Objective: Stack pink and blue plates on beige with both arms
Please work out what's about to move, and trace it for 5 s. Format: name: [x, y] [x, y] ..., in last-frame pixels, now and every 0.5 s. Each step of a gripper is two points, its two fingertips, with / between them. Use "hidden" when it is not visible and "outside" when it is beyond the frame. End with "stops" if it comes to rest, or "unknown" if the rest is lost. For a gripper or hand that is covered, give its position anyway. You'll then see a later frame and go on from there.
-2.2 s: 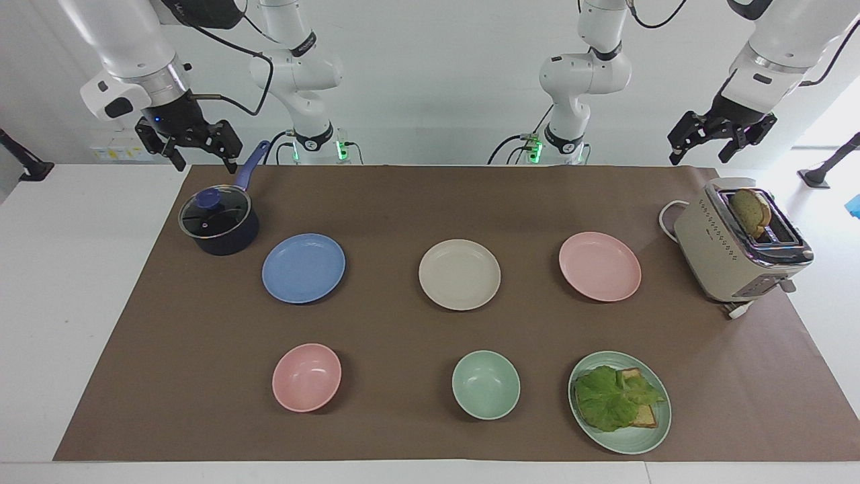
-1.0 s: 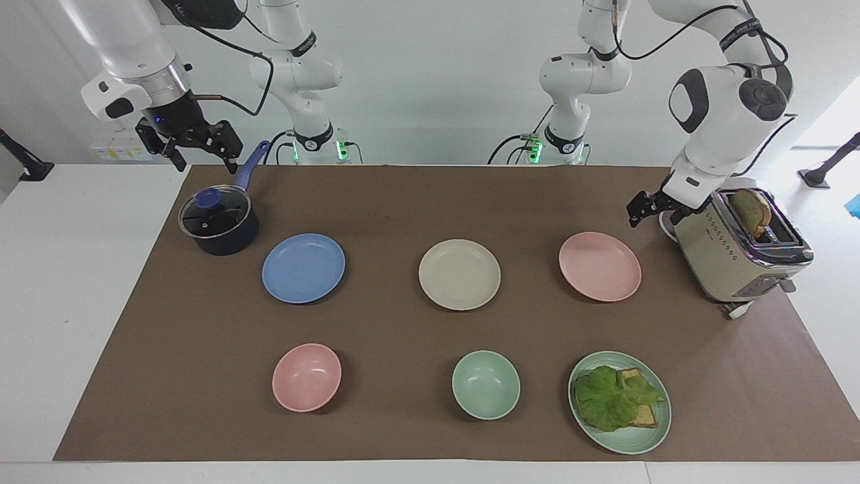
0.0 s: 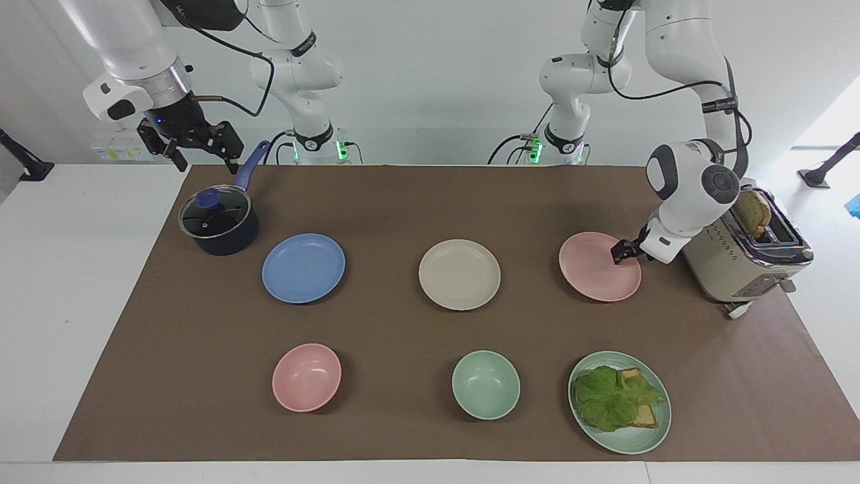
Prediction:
pink plate: [599, 266] [597, 266] [590, 258] [553, 251] [483, 258] [462, 266] [460, 272] stops
robot's left gripper: [618, 261]/[649, 257] [627, 259]/[632, 258] [626, 245]/[627, 245] [586, 242]/[588, 241] [520, 247]/[522, 247] [496, 255]/[498, 255] [494, 260]/[496, 260] [486, 262]/[510, 258] [537, 259]/[568, 254] [626, 237]/[664, 232] [661, 211]/[704, 208]
robot's right gripper: [185, 168]/[233, 170] [185, 168]/[233, 170] [186, 167]/[233, 169] [185, 166]/[233, 168] [186, 166]/[234, 169] [186, 167]/[234, 169] [186, 167]/[234, 169] [190, 183]/[237, 186] [215, 223]/[257, 226] [236, 257]/[274, 259] [250, 273]/[284, 274]

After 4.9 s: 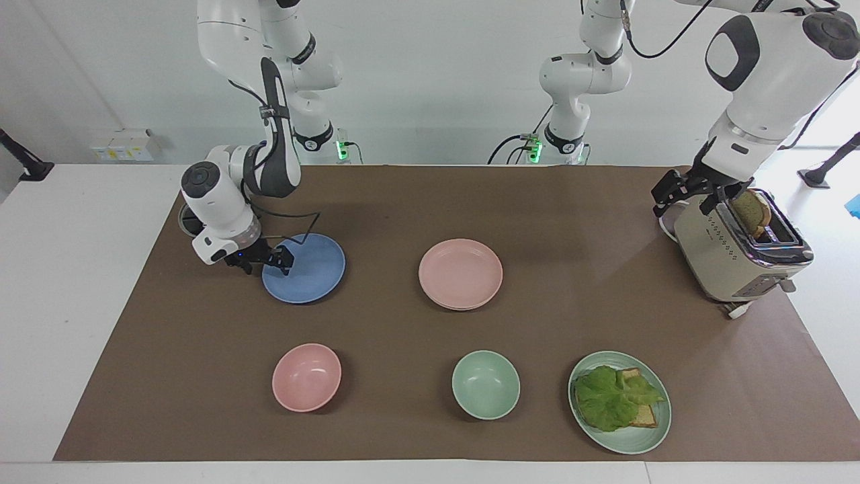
blue plate: [304, 268] [304, 268] [304, 272] [306, 262] [335, 230] [413, 232] [462, 251] [466, 260] [463, 264] [461, 267] [459, 270]
robot's right gripper: [250, 272]/[285, 273] [256, 275]/[278, 276] [265, 275]/[269, 275] [263, 259]/[265, 259] [288, 228]/[290, 227] [373, 232]/[376, 232] [420, 252]/[422, 252] [428, 261]/[430, 261] [425, 268]/[427, 267] [423, 270]/[425, 269] [419, 276]/[422, 275]

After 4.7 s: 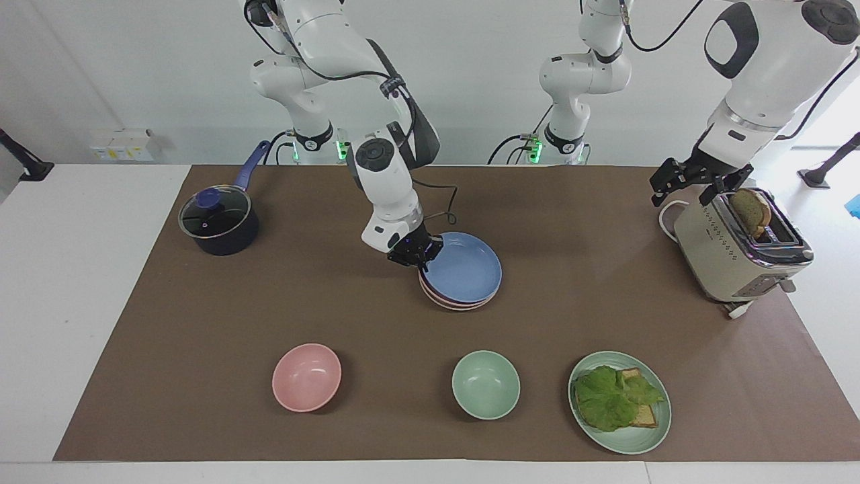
robot's right gripper: [423, 271]/[425, 270] [415, 277]/[426, 275] [387, 279]/[425, 272] [317, 262]/[358, 259] [266, 231]/[312, 232] [223, 188]/[270, 191] [198, 172]/[246, 174] [194, 165]/[243, 166] [193, 159]/[243, 160] stops

